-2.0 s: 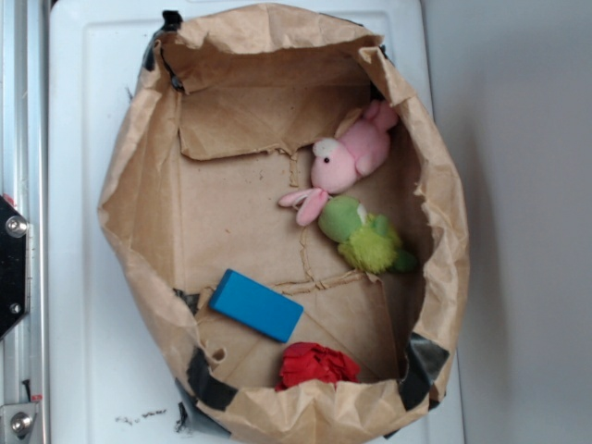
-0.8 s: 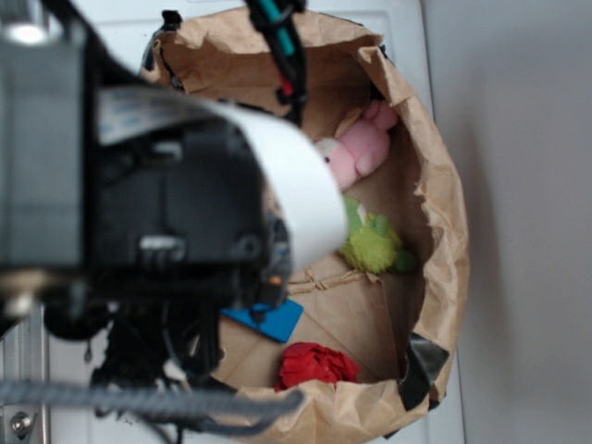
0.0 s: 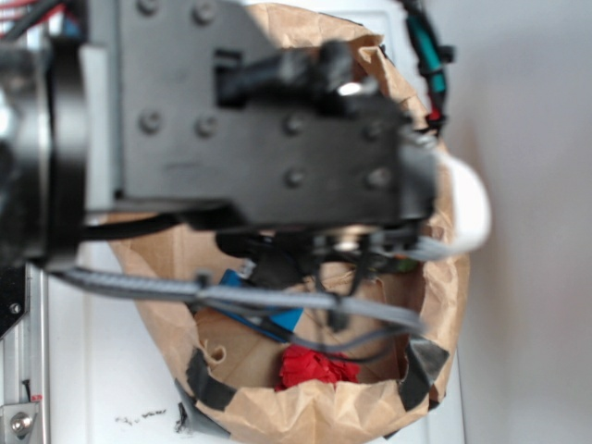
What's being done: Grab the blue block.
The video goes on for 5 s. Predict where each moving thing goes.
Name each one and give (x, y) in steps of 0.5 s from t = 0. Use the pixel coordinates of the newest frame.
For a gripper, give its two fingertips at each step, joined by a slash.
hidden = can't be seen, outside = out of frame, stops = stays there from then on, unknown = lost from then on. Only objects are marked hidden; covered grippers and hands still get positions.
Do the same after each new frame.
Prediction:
blue block: (255, 305) (255, 305) (255, 305) (255, 305) (255, 305) hidden hidden hidden hidden hidden (303, 324)
black robot gripper: (310, 157)/(282, 268) (255, 225)/(204, 331) (243, 238)/(191, 339) (244, 242)/(193, 344) (254, 254)/(204, 347) (289, 259)/(244, 343) (298, 282)/(264, 347) (300, 273)/(260, 352) (301, 240)/(259, 340) (293, 227)/(253, 334) (287, 213)/(250, 319)

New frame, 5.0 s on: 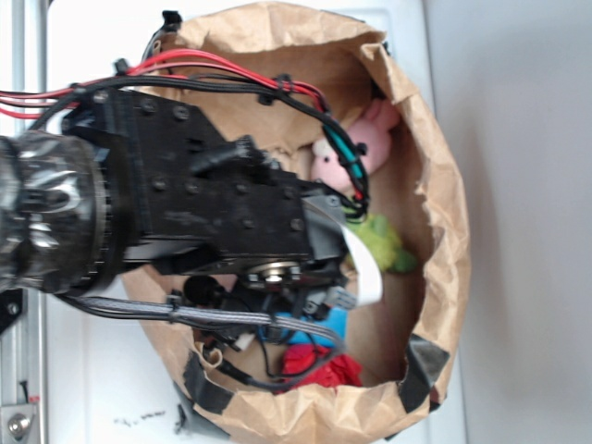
red crumpled paper: (320, 370) (320, 370) (320, 370) (320, 370) (320, 372) (322, 378) (329, 384) hidden hidden hidden (339, 368)
black robot gripper: (287, 213)/(250, 319) (294, 208)/(258, 314) (284, 210)/(255, 319) (274, 215)/(257, 331) (270, 234)/(257, 347) (271, 262)/(257, 370) (291, 282)/(276, 379) (312, 290)/(296, 372) (321, 301)/(309, 359) (317, 289)/(307, 338) (299, 250)/(292, 300)

